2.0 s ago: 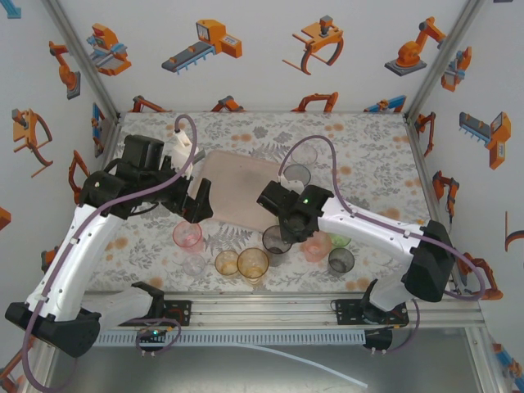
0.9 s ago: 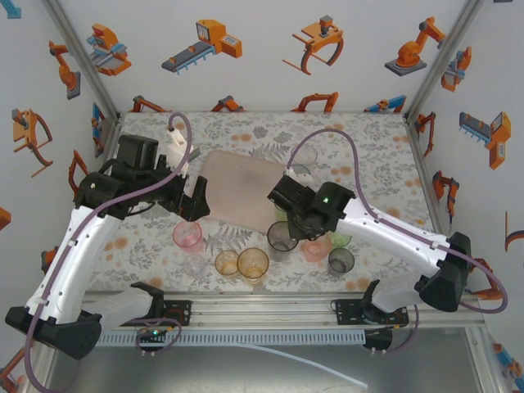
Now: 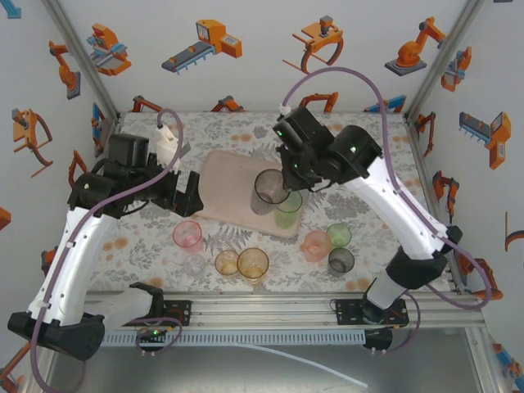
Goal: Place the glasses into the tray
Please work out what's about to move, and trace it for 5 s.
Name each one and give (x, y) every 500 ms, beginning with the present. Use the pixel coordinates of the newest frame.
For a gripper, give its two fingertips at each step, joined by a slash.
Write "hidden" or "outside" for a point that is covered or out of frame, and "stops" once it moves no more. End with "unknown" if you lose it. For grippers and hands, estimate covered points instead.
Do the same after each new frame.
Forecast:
tall smoky gray glass: (268, 192) (247, 180) (251, 189) (253, 192) (255, 195) (255, 197) stops
robot's left gripper: (177, 177)/(203, 191) (167, 175)/(195, 187) stops
robot's right gripper: (287, 169)/(287, 169) (261, 157)/(261, 157) (263, 166)/(263, 166) (263, 170)/(263, 170) (267, 174)/(267, 174) (267, 175)/(267, 175) (266, 177)/(268, 177) (265, 177)/(271, 175) (265, 157)/(273, 155) (277, 204)/(286, 200) (263, 237)/(273, 232)

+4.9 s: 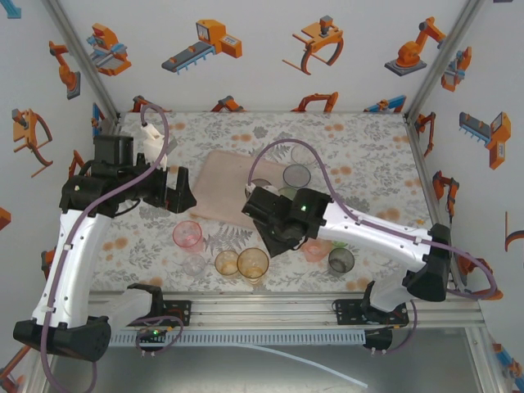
tall amber glass: (253, 265) (253, 265) (254, 265) (254, 265) (258, 262) (258, 236) (254, 182) (262, 160) (264, 155) (265, 161) (266, 165)
robot's left gripper: (169, 176)/(195, 186) (168, 175)/(195, 186) (167, 175)/(193, 186) (166, 175)/(193, 186) (166, 175)/(193, 186) (159, 173)/(188, 183) (151, 173)/(181, 180) stops
robot's right gripper: (267, 237)/(276, 233) (257, 237)/(267, 232) (255, 244)/(265, 240) (262, 243)/(265, 242) (269, 241)/(270, 240) (266, 224)/(268, 223) (268, 151)/(270, 151) (275, 135)/(277, 135) (277, 135)/(279, 135) (277, 143)/(279, 142) (277, 146)/(279, 146)

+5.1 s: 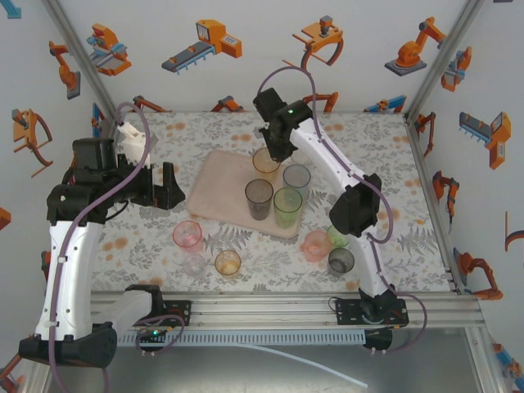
robot's left gripper: (152, 173)/(181, 180) (153, 174)/(182, 181) (153, 174)/(182, 181) (153, 174)/(182, 181) (153, 174)/(182, 181) (153, 174)/(182, 181) (152, 176)/(181, 184) (153, 183)/(182, 192) (160, 195)/(186, 206) (155, 196)/(182, 207) (154, 192)/(182, 202)
robot's right gripper: (277, 148)/(279, 147) (278, 151)/(280, 150) (279, 154)/(280, 154) (278, 155)/(281, 153) (276, 151)/(283, 148) (278, 149)/(286, 146) (279, 135)/(288, 132) (338, 165)/(350, 164) (348, 216)/(358, 217) (339, 214)/(348, 216) (338, 210)/(347, 211)

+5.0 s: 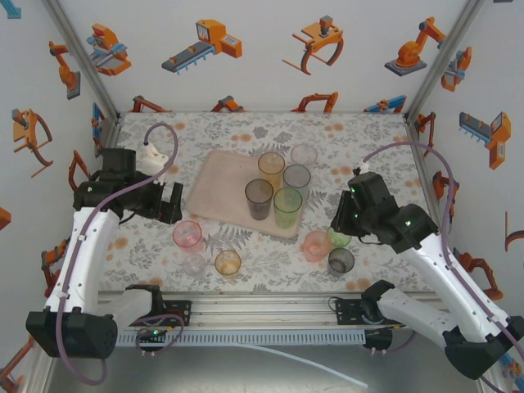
robot's left gripper: (154, 192)/(182, 202) (159, 193)/(182, 201) (170, 199)/(186, 205) (173, 205)/(187, 211) (176, 208)/(188, 214) (180, 208)/(190, 214) (176, 204)/(190, 212) (168, 158)/(189, 167) (185, 149)/(198, 153) (192, 155)/(203, 158) (196, 159)/(207, 162)
robot's right gripper: (338, 209)/(347, 211) (337, 208)/(346, 211) (336, 209)/(345, 211) (336, 210)/(345, 212) (336, 209)/(345, 211) (335, 209)/(344, 212) (331, 206)/(340, 209) (328, 188)/(335, 191) (337, 181)/(345, 185) (344, 188)/(351, 192) (346, 194)/(353, 198)

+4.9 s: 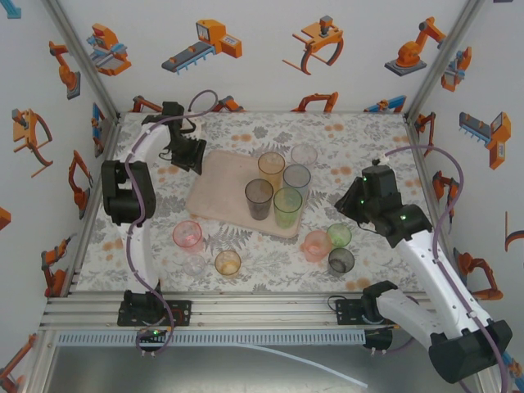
tall smoky gray glass: (259, 199) (259, 199) (259, 199) (259, 200) (260, 200) (261, 202) (264, 205) stops
robot's left gripper: (194, 159)/(205, 162) (199, 162)/(208, 164) (202, 163)/(208, 165) (204, 164)/(206, 165) (204, 165)/(206, 165) (202, 171)/(204, 171) (201, 177)/(203, 178) (201, 181)/(202, 181) (200, 183)/(202, 183) (198, 181)/(203, 182) (176, 144)/(192, 150)

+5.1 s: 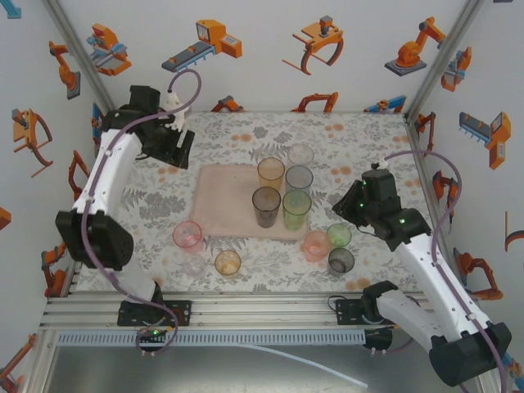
tall pink glass: (189, 237) (189, 237) (189, 237) (189, 237) (190, 236) (191, 231) (199, 209) (218, 206) (228, 206) (230, 210) (231, 211)
robot's left gripper: (172, 146)/(190, 153) (171, 208)/(184, 215) (173, 212)/(184, 218) (179, 211)/(187, 215) (184, 214)/(188, 216) (185, 212)/(187, 213) (189, 185)/(191, 186) (219, 186)/(220, 187) (227, 185)/(228, 186) (227, 191)/(229, 192) (228, 192)/(231, 194)
robot's right gripper: (344, 196)/(351, 200) (343, 198)/(350, 203) (342, 199)/(349, 203) (342, 199)/(349, 203) (342, 198)/(349, 203) (342, 199)/(349, 203) (343, 199)/(350, 204) (350, 202)/(357, 206) (353, 205)/(360, 209) (354, 207)/(362, 212) (355, 209)/(363, 213)

